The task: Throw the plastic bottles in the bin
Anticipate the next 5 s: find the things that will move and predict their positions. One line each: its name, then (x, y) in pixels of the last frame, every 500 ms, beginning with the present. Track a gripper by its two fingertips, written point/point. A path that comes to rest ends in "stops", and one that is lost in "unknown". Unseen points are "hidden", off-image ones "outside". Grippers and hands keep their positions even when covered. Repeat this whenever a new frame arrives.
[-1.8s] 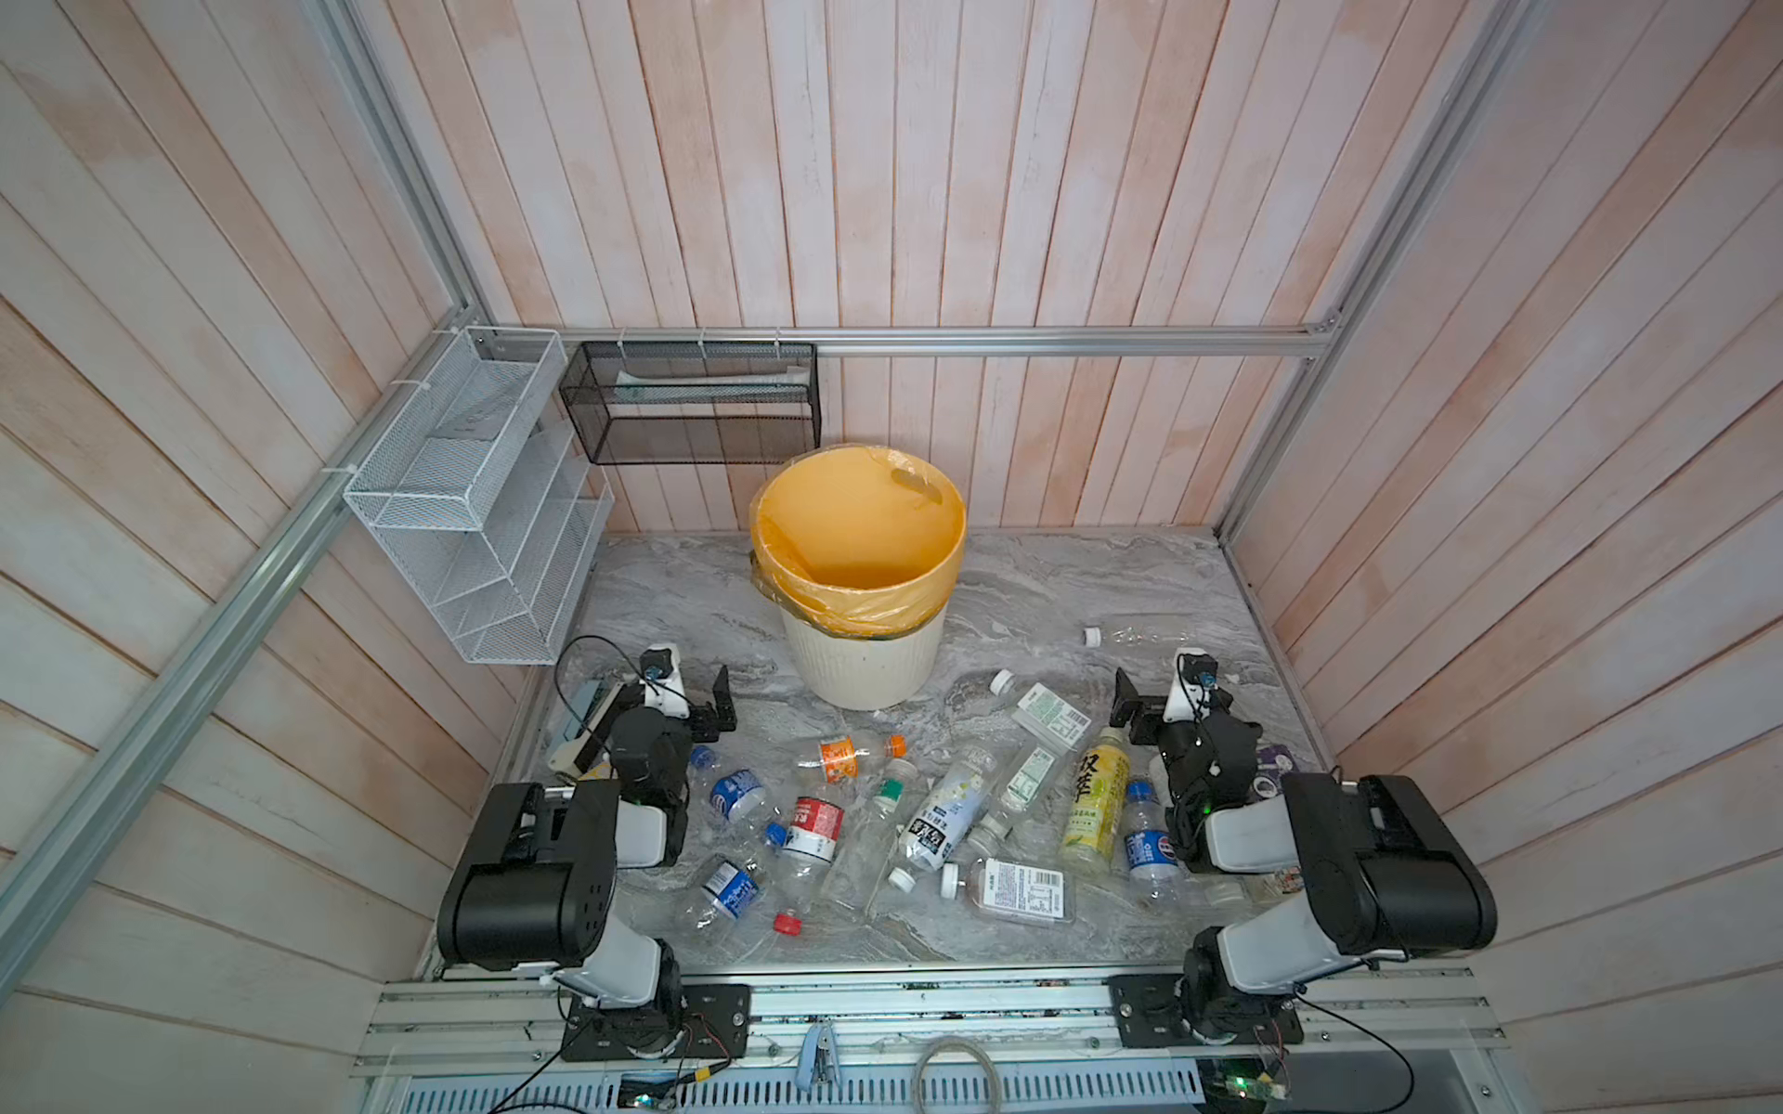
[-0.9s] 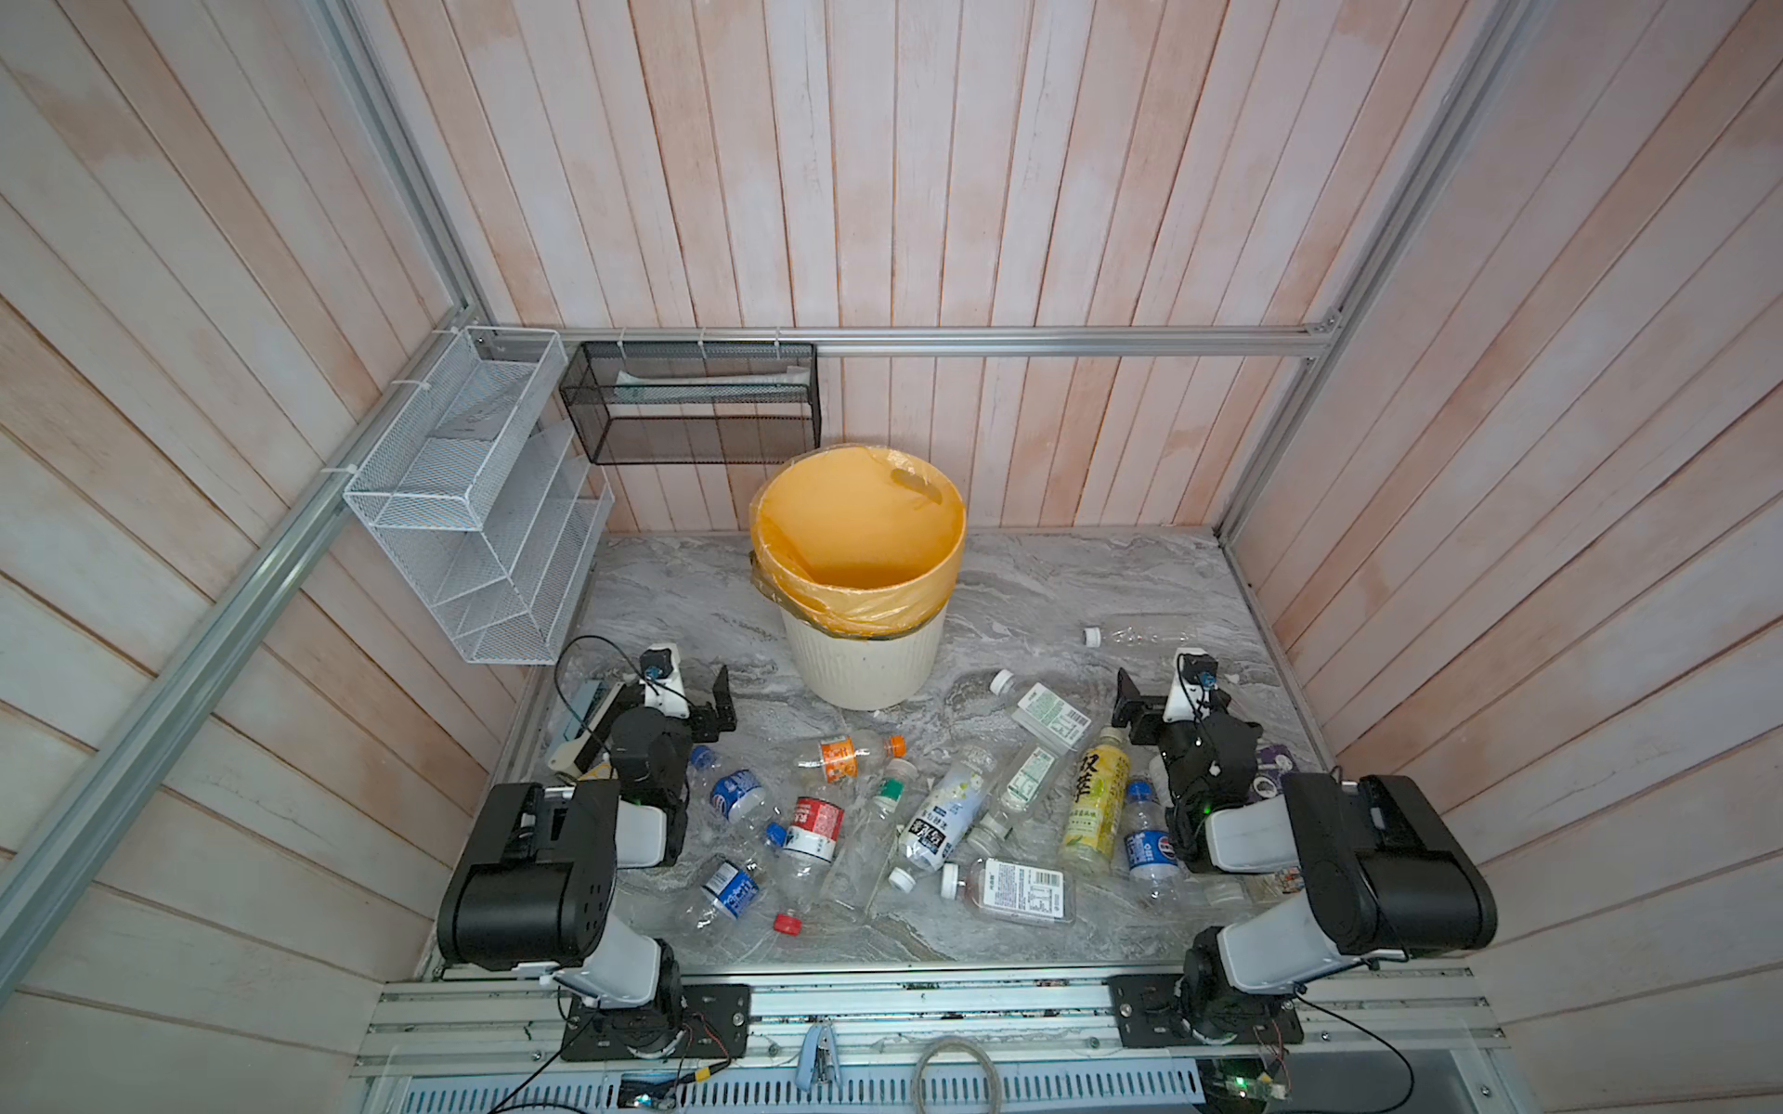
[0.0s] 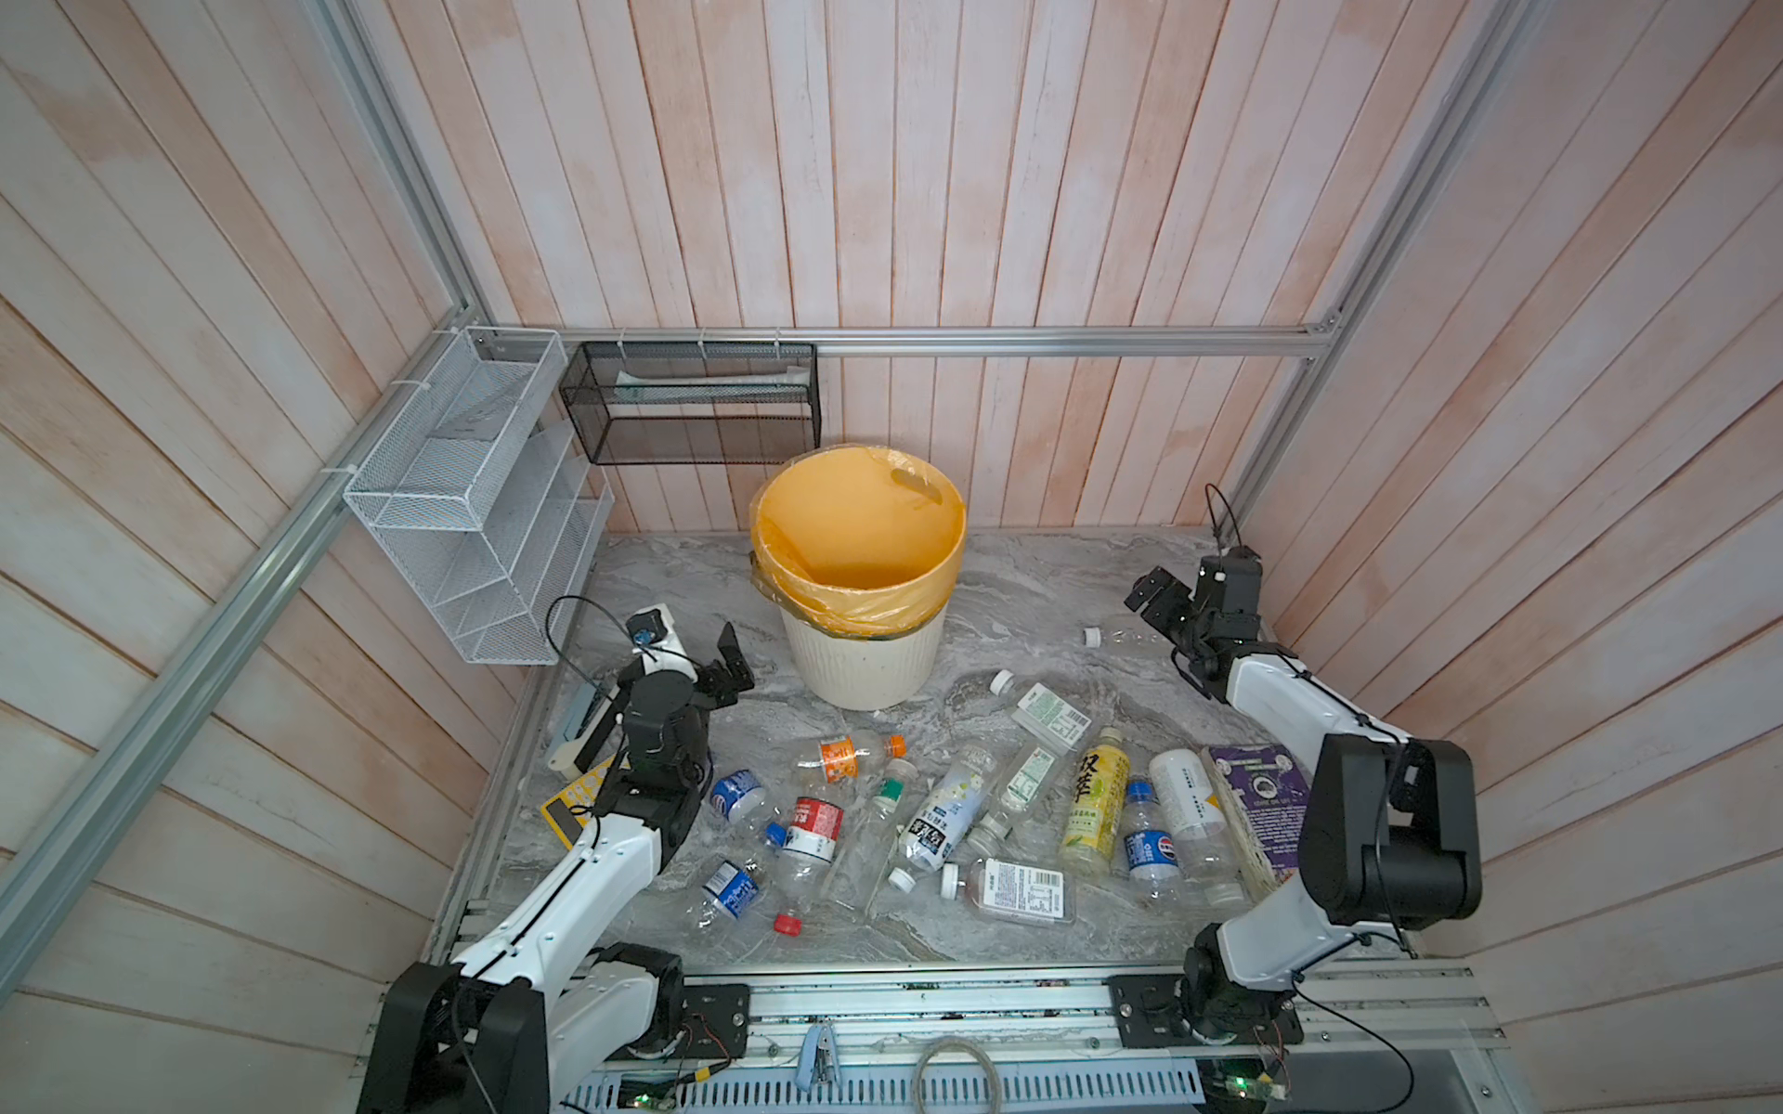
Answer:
clear bottle with white cap: (1145, 635) (1145, 635) (1157, 635) (1164, 624) (1142, 539) (931, 530) hidden hidden hidden hidden hidden
blue-label water bottle: (1148, 844) (1148, 844) (1148, 844) (1148, 844) (1148, 844) (1148, 844) (1148, 844) (1148, 844) (1146, 846) (1132, 848) (1111, 848)
left gripper: (646, 638)/(730, 621) (649, 648)/(727, 628) (651, 653)/(727, 633) (646, 656)/(722, 635) (636, 665)/(706, 639) (640, 670)/(709, 642) (656, 659)/(732, 640) (686, 662)/(769, 653) (709, 673)/(792, 670) stops
right gripper: (1128, 602)/(1173, 576) (1128, 609)/(1170, 584) (1126, 614)/(1168, 627) (1138, 605)/(1174, 634) (1125, 504)/(1156, 549) (972, 431)/(1006, 476) (1018, 472)/(1041, 520) (1116, 626)/(1142, 631) (1137, 747)/(1177, 723) (1141, 783)/(1189, 770) (1141, 775)/(1189, 779)

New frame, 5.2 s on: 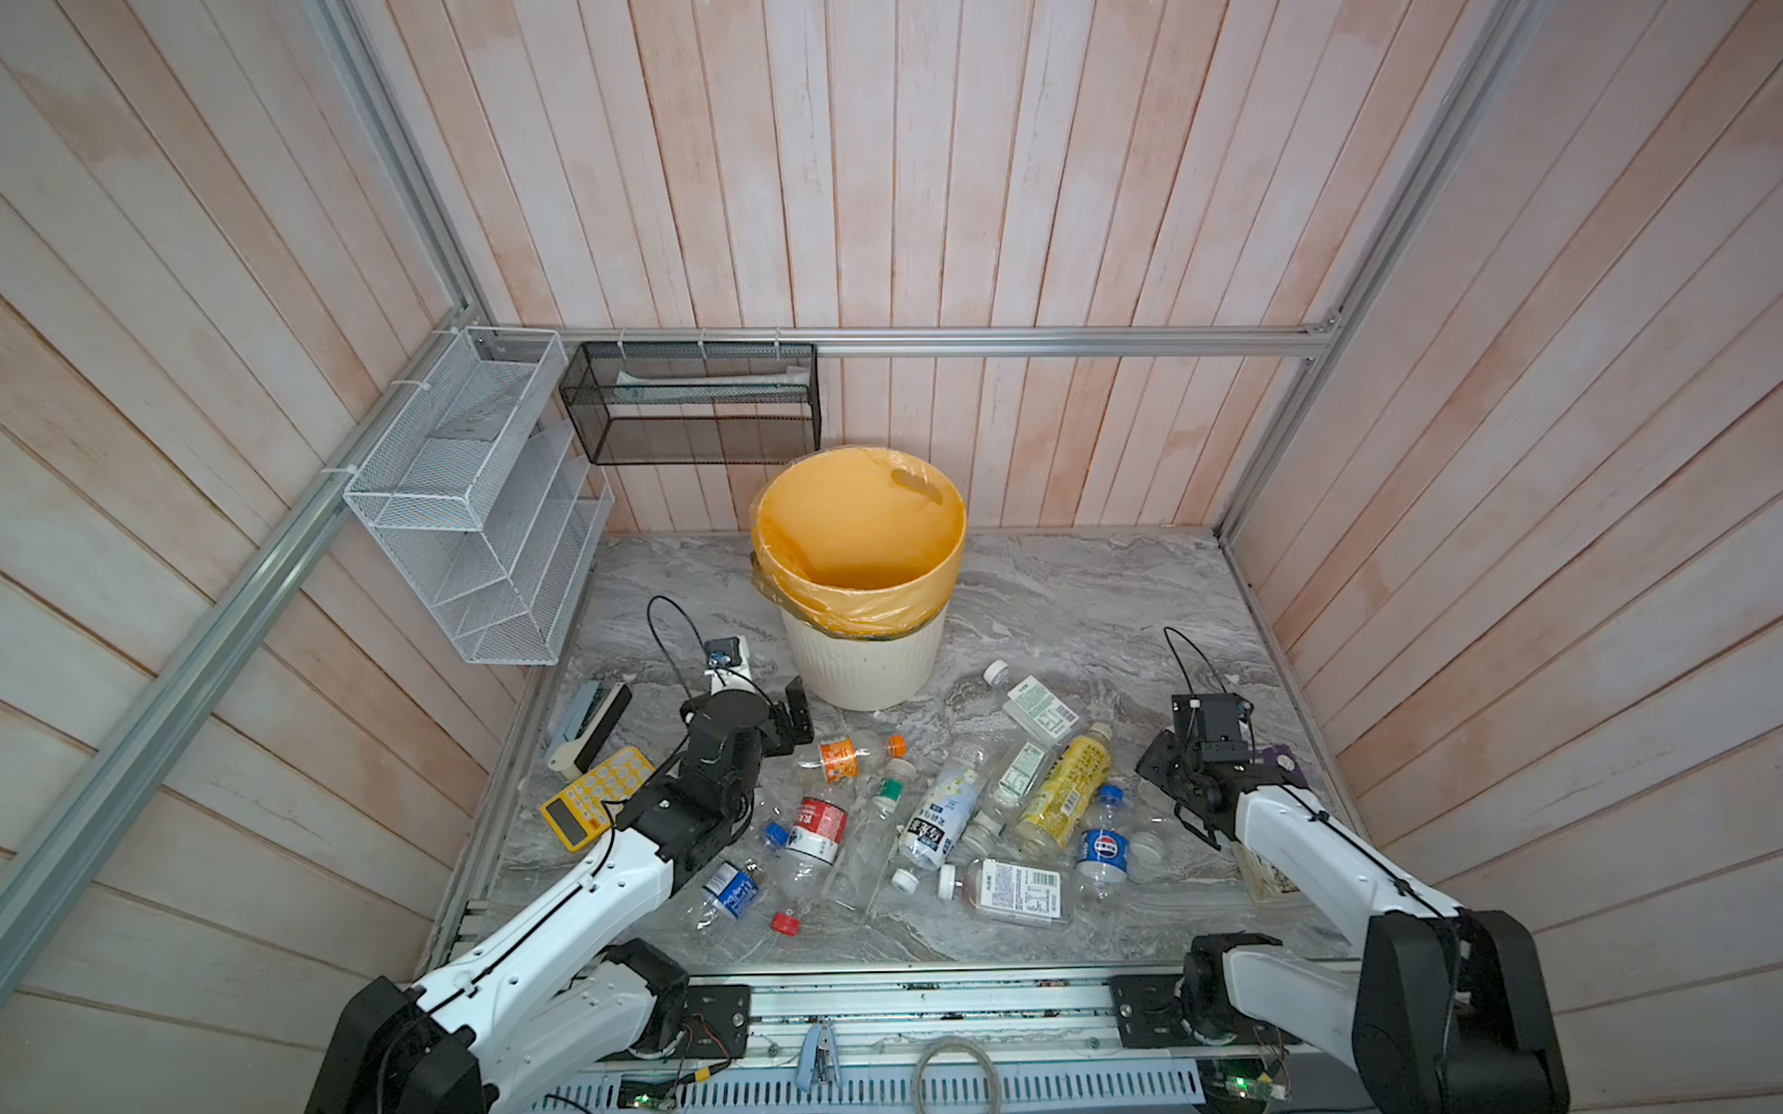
white-label bottle: (1159, 799) (1162, 663) (1064, 482) (833, 571) hidden hidden hidden hidden hidden hidden hidden
blue-label water bottle: (738, 797) (738, 797) (738, 797) (738, 797) (738, 797) (738, 797) (738, 795) (738, 789) (733, 780) (723, 745) (715, 610)
left gripper: (713, 682)/(799, 677) (680, 705)/(752, 682) (669, 724)/(733, 693) (677, 740)/(741, 709) (686, 764)/(745, 733) (702, 793)/(765, 760) (711, 799)/(772, 768) (714, 795)/(770, 765) (714, 785)/(761, 759) (702, 748)/(745, 727) (687, 618)/(722, 589)
right gripper: (1140, 766)/(1187, 777) (1148, 643)/(1190, 649) (1064, 454)/(1095, 501) (910, 433)/(945, 475) (1036, 510)/(1056, 555) (1073, 614)/(1086, 649) (1095, 629)/(1106, 663) (1095, 629)/(1107, 663) (1098, 630)/(1109, 666) (1104, 633)/(1112, 666) (1120, 635)/(1126, 670)

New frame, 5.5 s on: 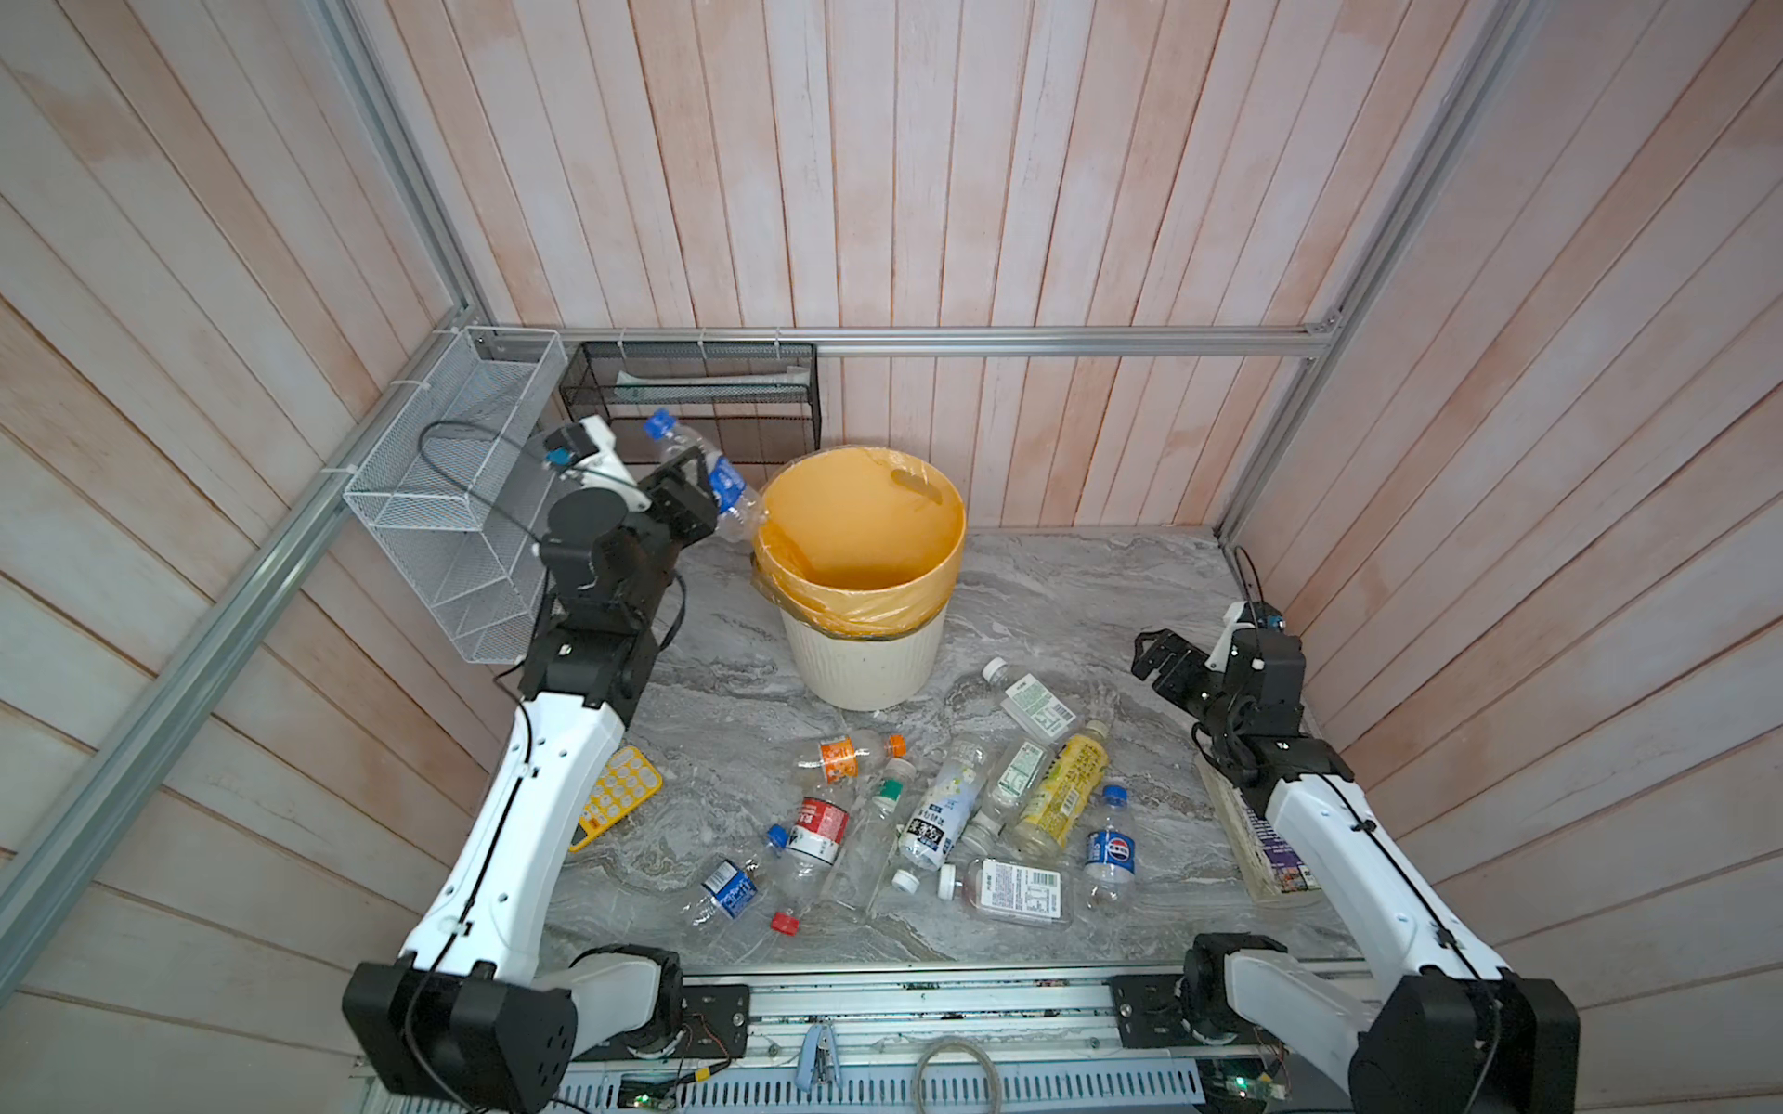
square bottle with white label: (1006, 888) (1006, 888) (1006, 888) (1006, 888) (1006, 888) (1006, 888) (1006, 890) (1007, 893) (1020, 889) (979, 763) (856, 543)
left gripper: (671, 487)/(699, 451) (730, 473)/(779, 453) (772, 557)/(839, 554) (873, 693)/(929, 706) (960, 801)/(990, 850) (1006, 852)/(1024, 913) (1011, 863)/(1024, 925) (1008, 868)/(1020, 927) (1018, 864)/(1031, 920) (954, 747)/(1002, 791) (826, 546)/(889, 561)
right gripper: (1137, 638)/(1140, 674) (1130, 646)/(1135, 682) (1106, 663)/(1114, 696) (1101, 672)/(1109, 702) (1105, 673)/(1111, 704) (1106, 674)/(1112, 705) stops

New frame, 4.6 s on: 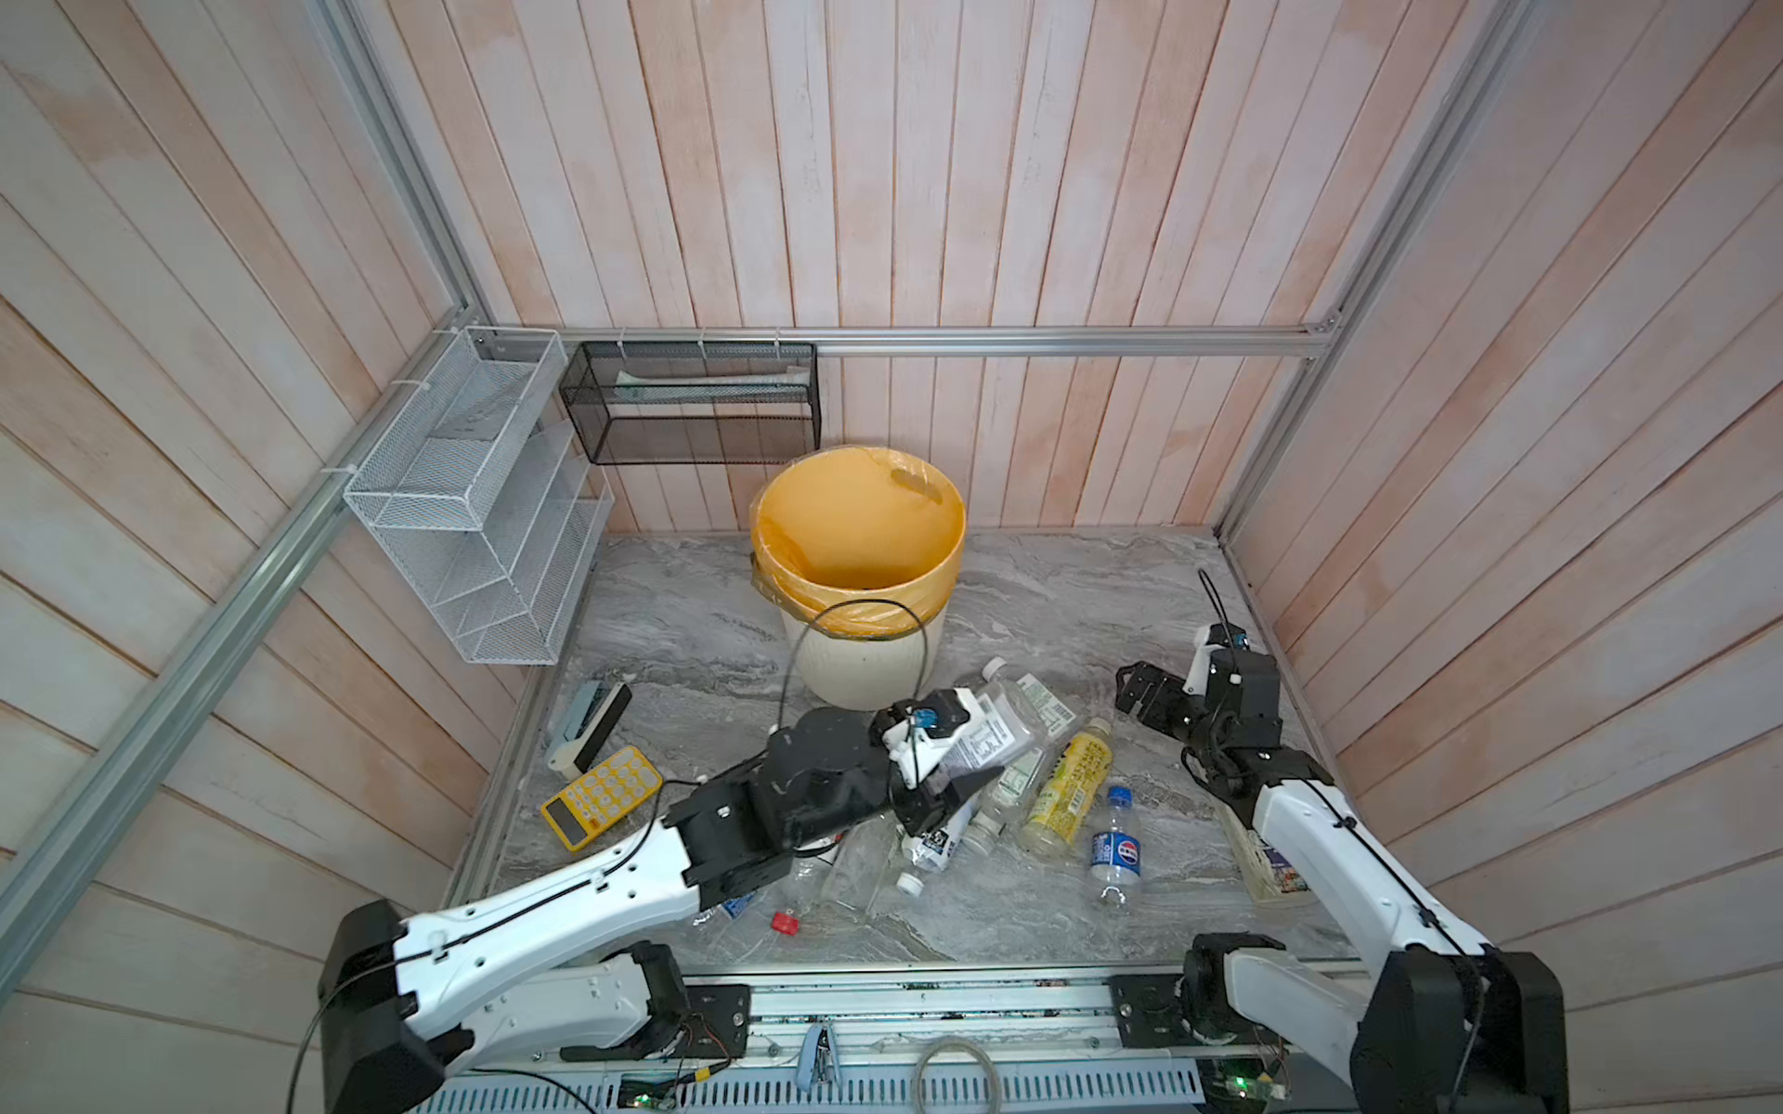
square bottle with white label: (972, 744) (839, 512) (847, 517) (847, 576) stops
blue-label water bottle: (1114, 847) (1114, 847) (1114, 847) (1114, 847) (1114, 847) (1119, 840) (1134, 819) (1090, 606) (937, 486) (875, 582) hidden
left gripper: (944, 730)/(997, 771) (808, 518)/(872, 529) (819, 482)/(889, 484) (804, 532)/(877, 535) (787, 573)/(860, 578) (780, 583)/(855, 588) (772, 588)/(847, 590) (720, 623)/(796, 620) (713, 657)/(790, 653) (733, 686)/(808, 687) (780, 756)/(847, 764)
right gripper: (1117, 671)/(1120, 705) (1117, 666)/(1120, 702) (1117, 689)/(1124, 725) (1114, 736)/(1132, 751) (1099, 809)/(1140, 789) (1098, 833)/(1143, 821) (1106, 816)/(1153, 810) (1062, 606)/(1106, 622) (921, 479)/(957, 509) (930, 512)/(948, 556) (1051, 609)/(1060, 651)

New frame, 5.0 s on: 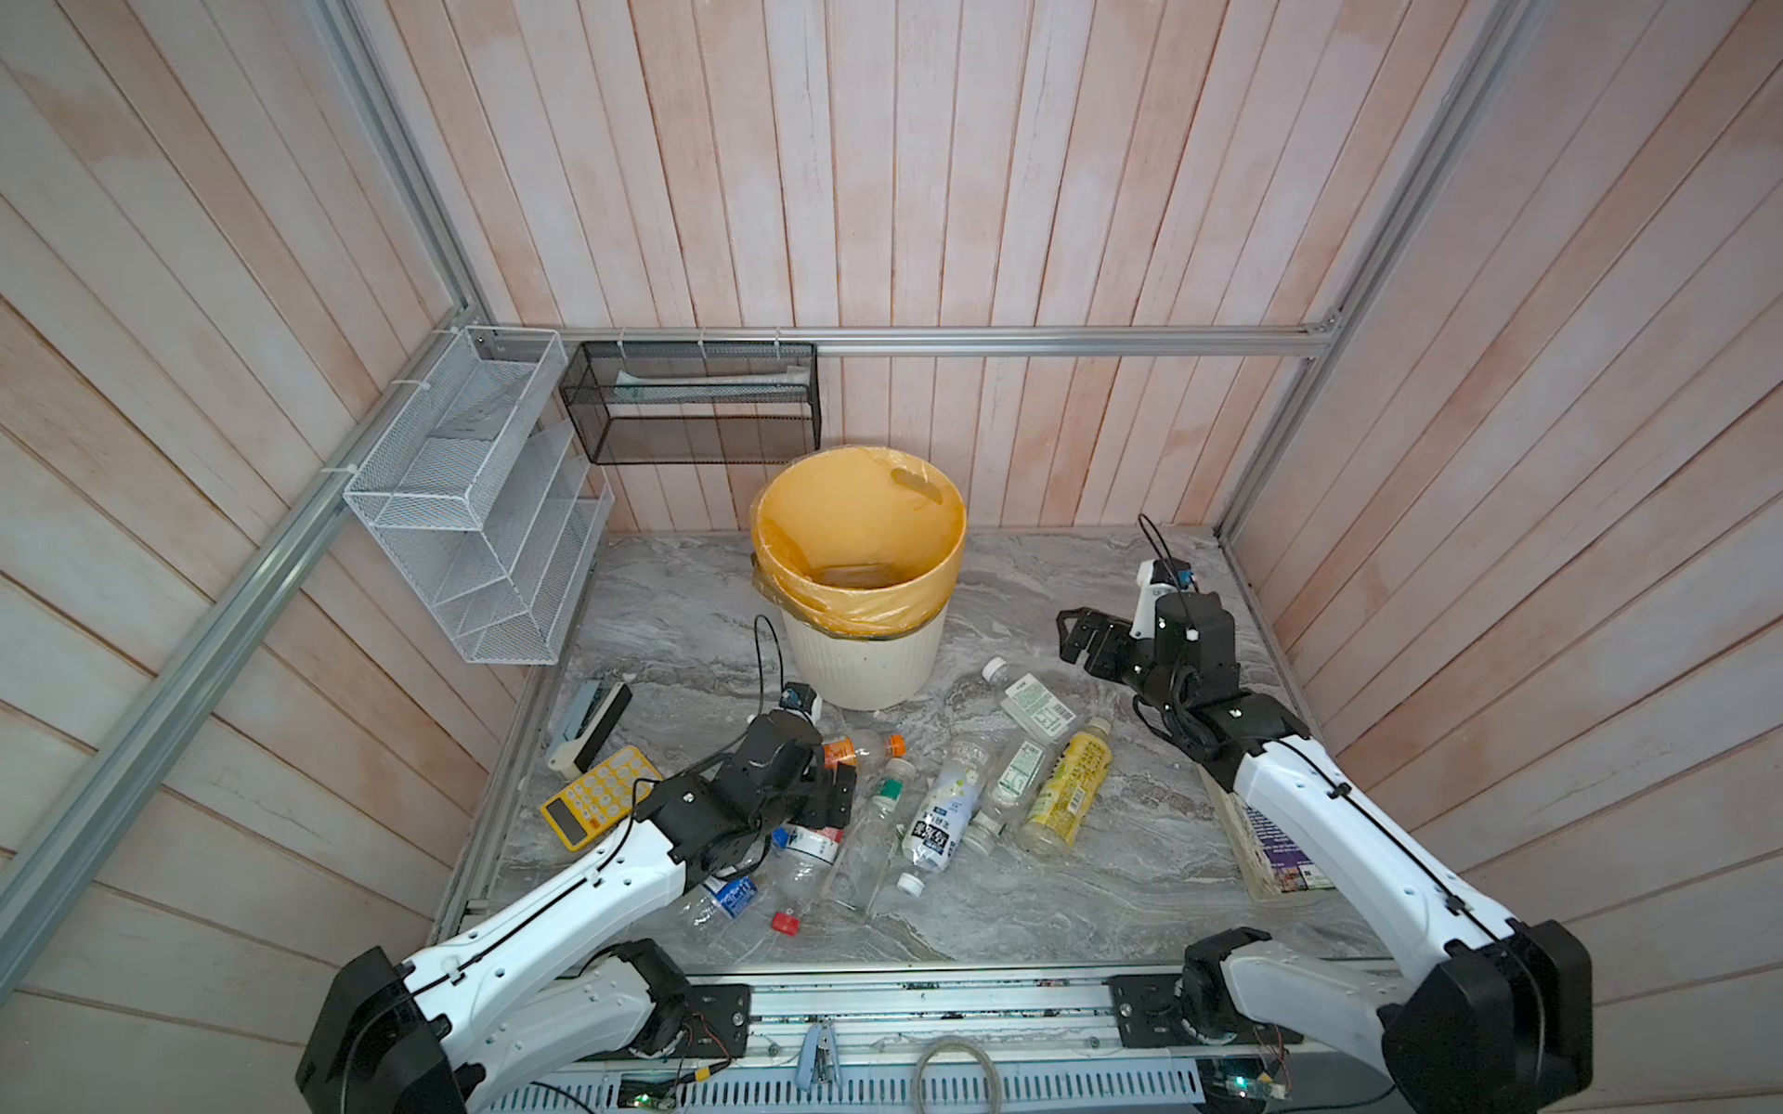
red-label bottle with red cap: (811, 852) (811, 852) (814, 853) (821, 856) (825, 859) (827, 861) (813, 802) (763, 607) (850, 538) (856, 562) (863, 564)
left gripper: (783, 760)/(850, 769) (789, 814)/(850, 822) (793, 826)/(854, 835) (799, 835)/(858, 846) (803, 837)/(861, 848) (805, 833)/(861, 844) (788, 771)/(844, 780) (733, 596)/(797, 593) (819, 429)/(886, 426) (850, 541)/(916, 546) (886, 648)/(948, 659)
right gripper: (1059, 615)/(1067, 657) (1065, 613)/(1073, 657) (1067, 617)/(1074, 659) (1068, 618)/(1075, 663) (1071, 618)/(1077, 662) (1075, 618)/(1081, 660) (1087, 618)/(1092, 663) (1109, 621)/(1109, 668) (1092, 649)/(1098, 693) (1089, 658)/(1094, 701) (1085, 670)/(1091, 710)

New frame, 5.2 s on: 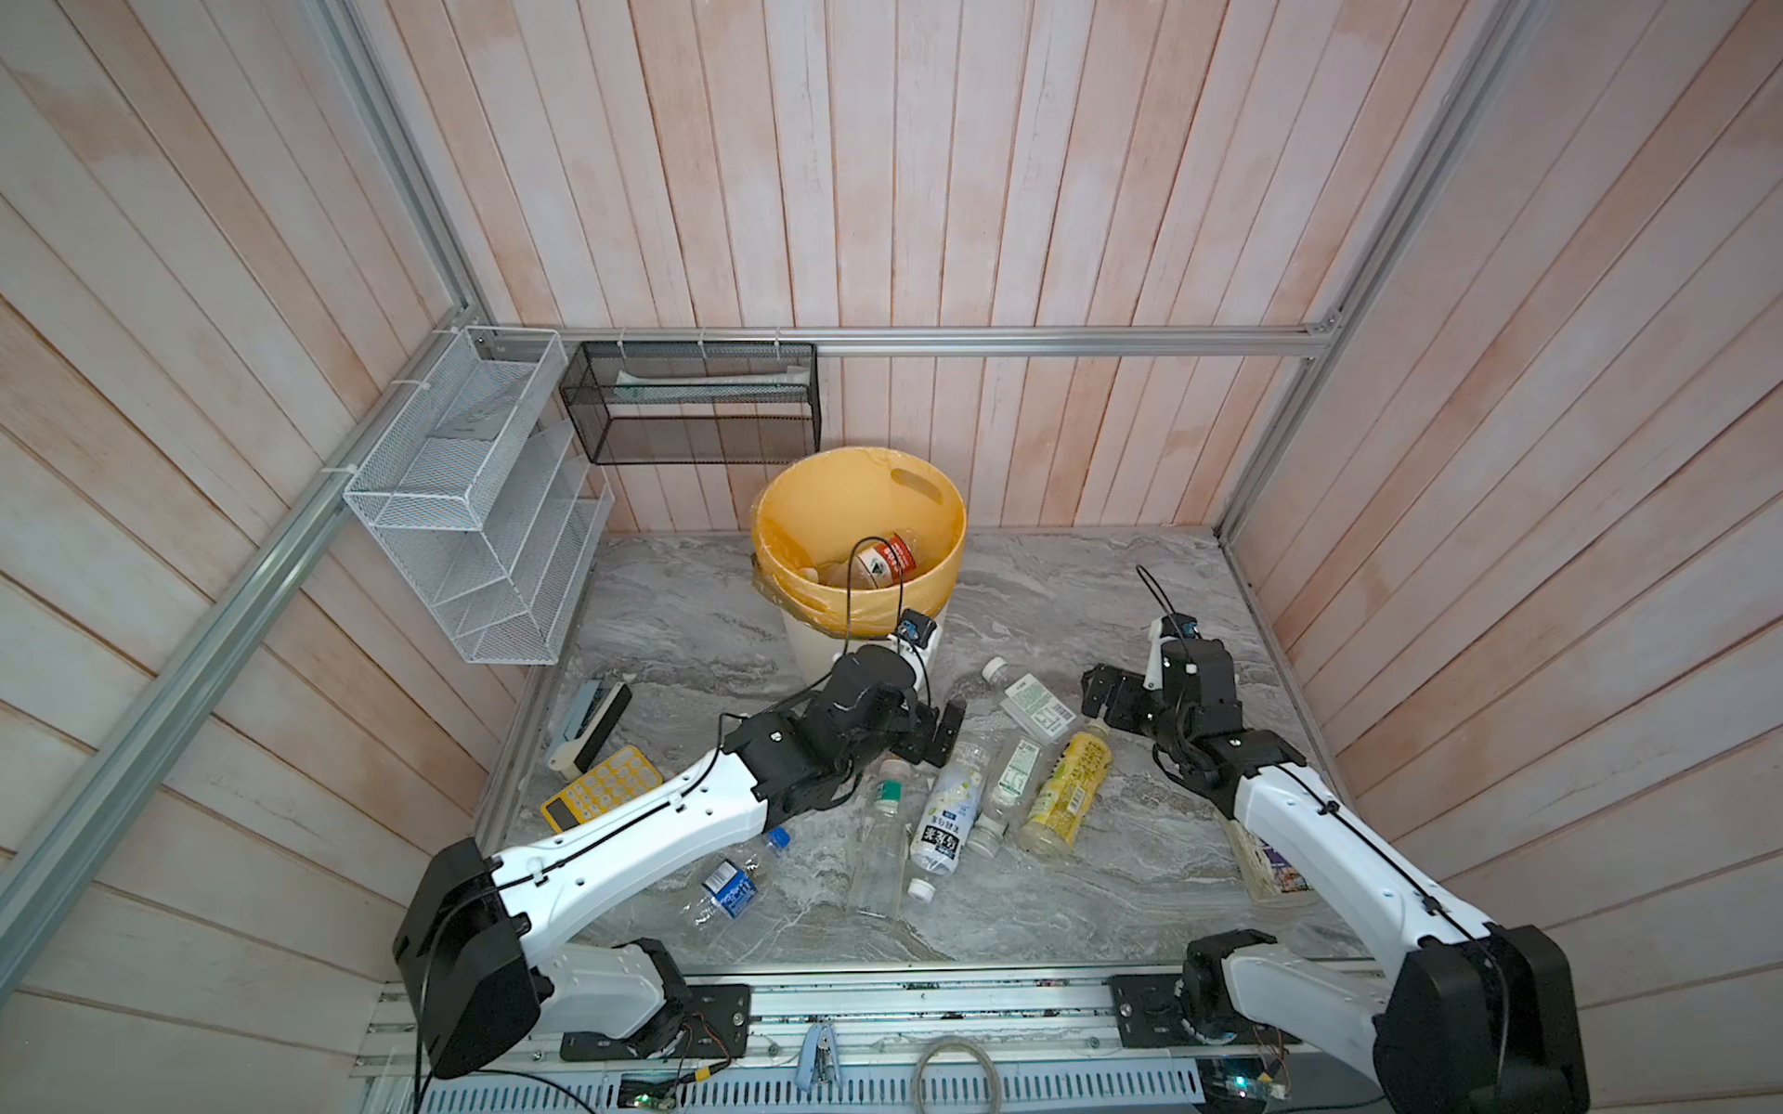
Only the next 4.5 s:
clear bottle with green neck band: (880, 841) (880, 841) (880, 841) (880, 841) (882, 812) (877, 726) (862, 563) (858, 418) (868, 521) (864, 566)
left gripper: (900, 691)/(961, 705) (874, 774)/(934, 789) (866, 816)/(922, 833) (857, 858)/(911, 877) (852, 847)/(903, 865) (844, 768)/(897, 781) (828, 605)/(890, 610) (827, 465)/(886, 465) (804, 517)/(872, 519) (854, 628)/(920, 639)

